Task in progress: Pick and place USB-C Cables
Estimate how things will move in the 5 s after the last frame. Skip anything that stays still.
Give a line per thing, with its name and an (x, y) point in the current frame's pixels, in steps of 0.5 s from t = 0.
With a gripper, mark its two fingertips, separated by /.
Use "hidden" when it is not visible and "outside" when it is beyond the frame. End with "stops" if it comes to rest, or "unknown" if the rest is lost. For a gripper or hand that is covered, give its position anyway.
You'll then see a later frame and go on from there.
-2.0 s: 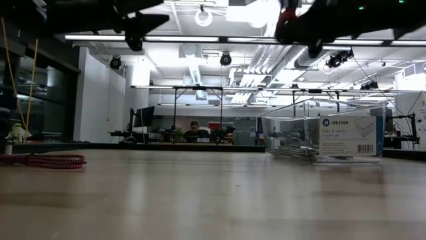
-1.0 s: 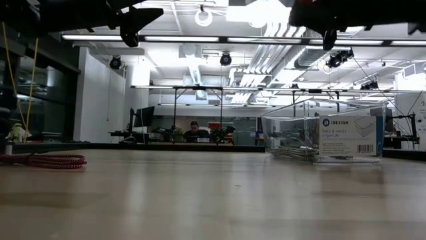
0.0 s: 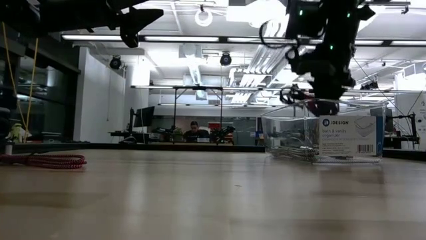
black coiled cable with red tie: (300, 99) (297, 125) (296, 126) (296, 128) (296, 129) (296, 139) (296, 145) stops
robot's right gripper: (320, 114)/(320, 115) (318, 139)/(318, 139) (316, 142)/(317, 143) (314, 142)/(315, 142) (315, 143)/(315, 143) (312, 143)/(319, 143) (311, 143)/(320, 143) (305, 123)/(312, 125) (292, 38)/(297, 47) outside/(288, 3) outside

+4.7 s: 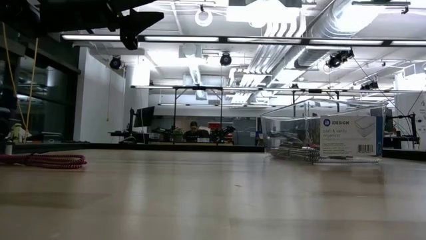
robot's left gripper: (163, 13)/outside (163, 15)/(158, 0) (163, 15)/outside (163, 14)/outside (163, 15)/(158, 0) (163, 15)/outside (163, 15)/outside outside (84, 65)/(56, 48) (51, 140)/(25, 137) (46, 169)/(19, 174)
robot's right gripper: outside outside outside outside/(315, 7) stops

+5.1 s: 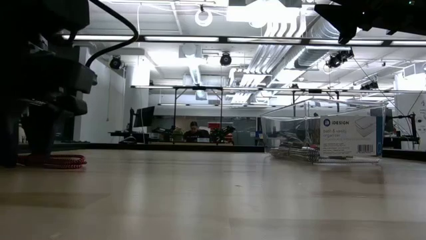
red braided cable: (41, 161) (44, 160) (45, 160) (142, 95) (193, 48) (158, 23) (183, 25) (207, 28) (219, 26) stops
robot's left gripper: (47, 168)/(19, 174) (42, 169)/(34, 171) (38, 168)/(37, 168) (141, 101)/(141, 101) (196, 48)/(196, 48) (162, 23)/(162, 23) (167, 23)/(167, 23) (208, 26)/(208, 26) (226, 22)/(226, 22) stops
robot's right gripper: outside/(314, 8) outside/(314, 8) outside/(314, 9) outside/(314, 8) outside/(314, 8) outside/(314, 7) outside/(310, 13) (294, 13)/(291, 25) (267, 7)/(264, 20) (225, 6)/(225, 24) (210, 5)/(211, 23)

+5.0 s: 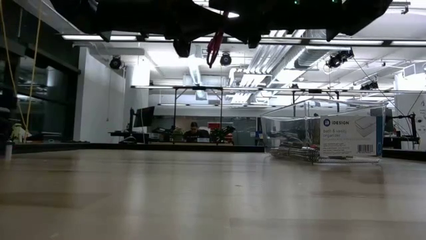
red braided cable: (220, 27) (219, 28) (219, 31) (220, 30) (222, 34) (246, 39) (275, 43) (304, 48) (304, 80) (303, 113) (303, 140)
robot's left gripper: (226, 23)/(226, 23) (225, 24)/(225, 24) (225, 29)/(225, 29) (225, 26)/(225, 26) (224, 28)/(224, 21) (201, 23)/(199, 12) (167, 8)/outside (167, 11)/outside stops
robot's right gripper: (210, 5)/(211, 23) (210, 16)/(211, 21) outside/(212, 7) (212, 4)/(212, 5) (212, 9)/(212, 9) (245, 27)/(245, 27) (293, 26)/(293, 26) (294, 26)/(294, 26) (295, 80)/(295, 80) (290, 114)/(290, 114) (293, 137)/(294, 137)

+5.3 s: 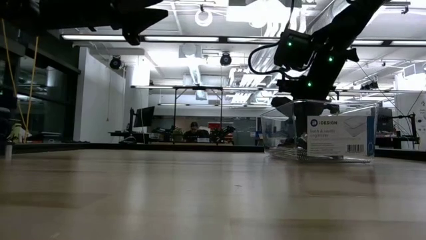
robot's left gripper: (167, 11)/(163, 0) (167, 15)/(163, 3) (167, 14)/(163, 3) (167, 19)/(163, 8) (167, 19)/(163, 7) (167, 19)/(163, 7) (145, 19)/(144, 16) (116, 14)/(116, 14) (119, 50)/(119, 50) (114, 43)/(114, 43) (110, 51)/(110, 51)
robot's right gripper: (291, 137)/(292, 136) (288, 136)/(295, 134) (285, 136)/(297, 134) (275, 89)/(284, 91) (263, 4)/(262, 17) (264, 6)/(263, 19) (264, 11)/(263, 23) stops

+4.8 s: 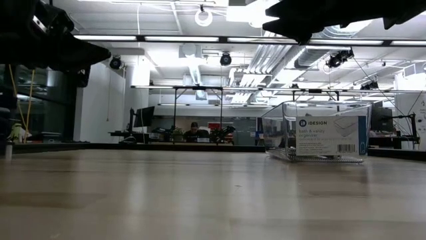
robot's right gripper: (265, 15)/(263, 27) (265, 17)/(264, 30) (298, 5)/(297, 9) (331, 39)/(331, 39) (335, 57)/(335, 57) (341, 56)/(341, 56) stops

